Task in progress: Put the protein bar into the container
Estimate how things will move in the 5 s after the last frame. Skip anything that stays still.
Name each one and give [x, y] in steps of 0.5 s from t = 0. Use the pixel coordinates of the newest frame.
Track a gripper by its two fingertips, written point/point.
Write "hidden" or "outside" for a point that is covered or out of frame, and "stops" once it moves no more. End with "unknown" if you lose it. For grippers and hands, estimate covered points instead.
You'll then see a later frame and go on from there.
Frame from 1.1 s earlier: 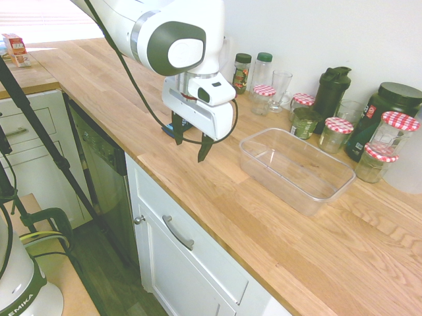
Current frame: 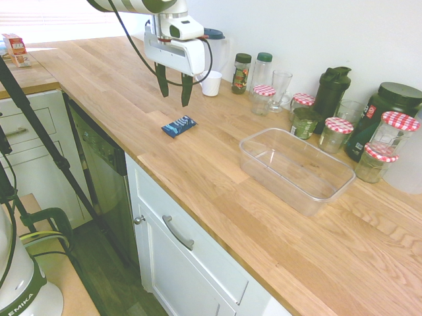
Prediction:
blue protein bar: [179, 126] [179, 126] [179, 126] [179, 126] [179, 126] [177, 126] [179, 126] [193, 92] [232, 87] [263, 111] [272, 126]
gripper: [186, 103]/[168, 94] [184, 118]/[168, 108] [184, 126]/[166, 117] [185, 129]/[166, 120] [186, 130]/[168, 121] [183, 129]/[171, 123] [182, 127]/[174, 123] [192, 95]/[185, 92] [237, 91]/[229, 86] [268, 117]/[260, 111] [283, 139]/[275, 131]

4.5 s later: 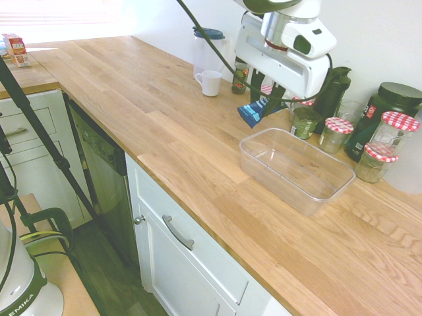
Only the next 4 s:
blue protein bar: [262, 110] [272, 125] [281, 141] [287, 154] [289, 156] [295, 151] [304, 147] [305, 151] [305, 153]
gripper: [267, 116]/[258, 109] [283, 138]/[275, 130] [286, 151]/[278, 144] [288, 162]/[280, 155] [289, 165]/[281, 157] [296, 157]/[288, 150] [307, 154]/[298, 147] [305, 158]/[297, 151] [305, 160]/[297, 154]

